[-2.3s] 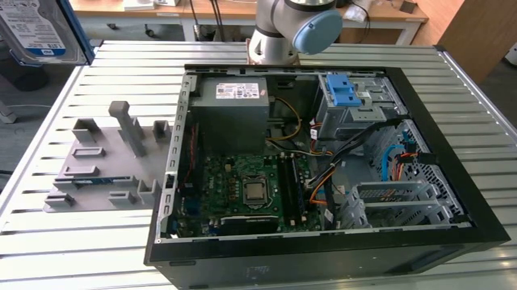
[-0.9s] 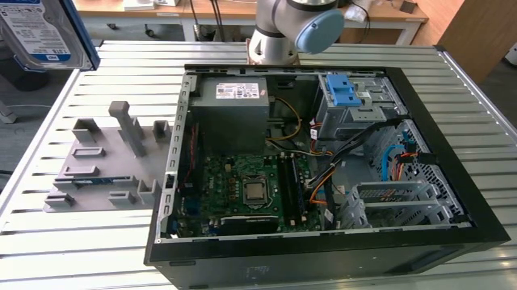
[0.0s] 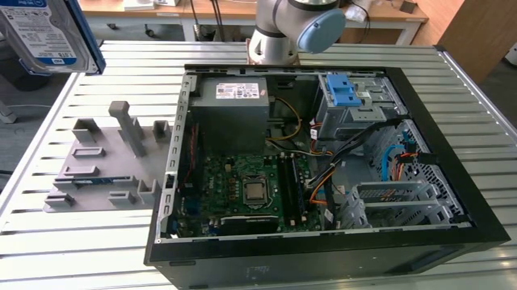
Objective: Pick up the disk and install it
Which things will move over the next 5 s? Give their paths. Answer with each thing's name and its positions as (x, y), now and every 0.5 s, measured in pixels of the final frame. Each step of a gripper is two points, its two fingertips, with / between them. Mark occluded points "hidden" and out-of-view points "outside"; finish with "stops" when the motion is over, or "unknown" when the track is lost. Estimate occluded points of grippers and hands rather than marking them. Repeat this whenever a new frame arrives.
hard disk in blue caddy: (43, 26) (46, 27) (50, 28) (53, 30) (57, 31) (61, 33) (65, 34) (68, 36) (72, 37) (76, 39) (81, 40)
gripper: outside outside outside/(1, 7) outside/(5, 8) outside/(9, 10) (24, 1)/(13, 12) (28, 3)/(17, 14) (31, 5)/(21, 15) (35, 6)/(25, 17) (40, 8)/(30, 19) (45, 10)/(35, 21)

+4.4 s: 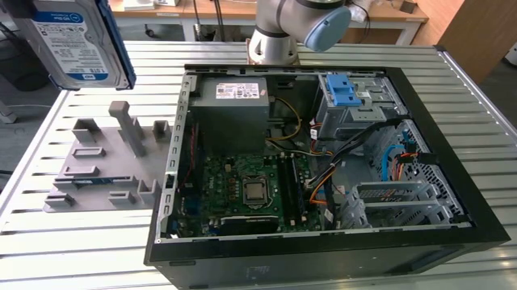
hard disk in blue caddy: (75, 39) (80, 40) (85, 41) (90, 43) (95, 44) (100, 45) (106, 46) (113, 47) (120, 48) (127, 49) (136, 51)
gripper: (39, 8)/(28, 19) (44, 9)/(34, 21) (50, 11)/(40, 22) (55, 12)/(46, 23) (61, 13)/(52, 24) (66, 14)/(57, 25) (72, 15)/(64, 26) (79, 16)/(71, 27) (86, 17)/(79, 29) (94, 18)/(87, 30) (104, 20)/(97, 32)

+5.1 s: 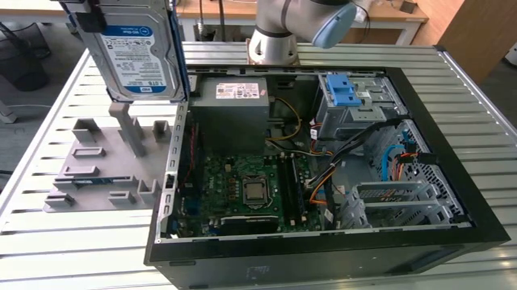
hard disk in blue caddy: (137, 51) (147, 52) (158, 53) (170, 54) (182, 55) (196, 56) (212, 57) (227, 57) (240, 59) (247, 61) (258, 62)
gripper: (106, 21)/(99, 33) (117, 23)/(111, 35) (128, 24)/(122, 36) (140, 25)/(135, 38) (152, 27)/(148, 39) (167, 28)/(163, 40) (184, 29)/(181, 41) (200, 29)/(198, 42) (213, 30)/(212, 43) (221, 32)/(220, 45) (229, 34)/(228, 47)

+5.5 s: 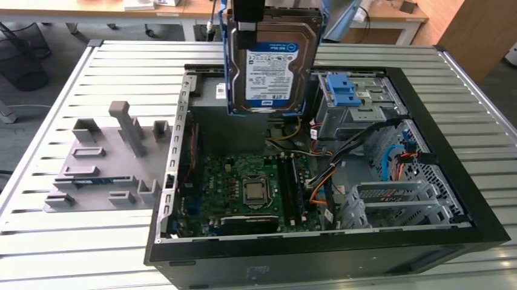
hard disk in blue caddy: (271, 64) (278, 66) (284, 68) (289, 69) (291, 69) (292, 69) (293, 69) (294, 72) (295, 79) (297, 87) (302, 93)
gripper: (245, 35)/(245, 48) (250, 38)/(251, 51) (255, 41)/(257, 54) (264, 42)/(266, 55) (268, 42)/(270, 55) (268, 42)/(270, 55) (267, 42)/(269, 55) (267, 43)/(269, 56) (268, 50)/(270, 64) (269, 58)/(271, 73) (274, 64)/(276, 80)

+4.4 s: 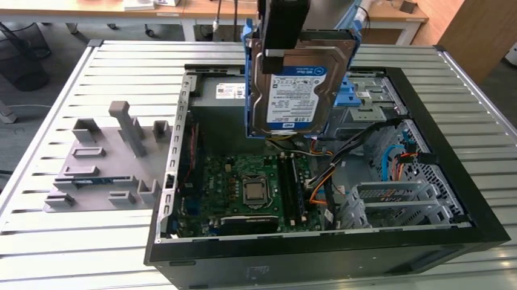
hard disk in blue caddy: (296, 85) (301, 92) (306, 97) (307, 105) (310, 115) (313, 124) (317, 128) (325, 131) (336, 132) (346, 134) (356, 136)
gripper: (269, 57)/(271, 72) (273, 64)/(275, 79) (278, 67)/(281, 82) (280, 75)/(282, 91) (282, 87)/(285, 105) (284, 95)/(287, 114) (287, 100)/(290, 119) (293, 101)/(297, 120) (307, 101)/(312, 121) (320, 103)/(326, 122) (325, 108)/(331, 128)

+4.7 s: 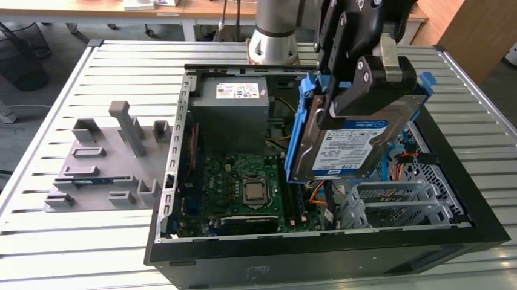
hard disk in blue caddy: (351, 135) (359, 137) (367, 139) (375, 141) (381, 143) (386, 145) (395, 146) (403, 147) (409, 148) (410, 151) (415, 152)
gripper: (322, 105)/(328, 124) (328, 109)/(334, 129) (339, 110)/(346, 130) (349, 111)/(356, 131) (354, 114)/(362, 134) (358, 116)/(366, 136) (366, 117)/(375, 137) (376, 119)/(385, 138) (382, 120)/(391, 140) (383, 122)/(392, 142) (388, 123)/(398, 143)

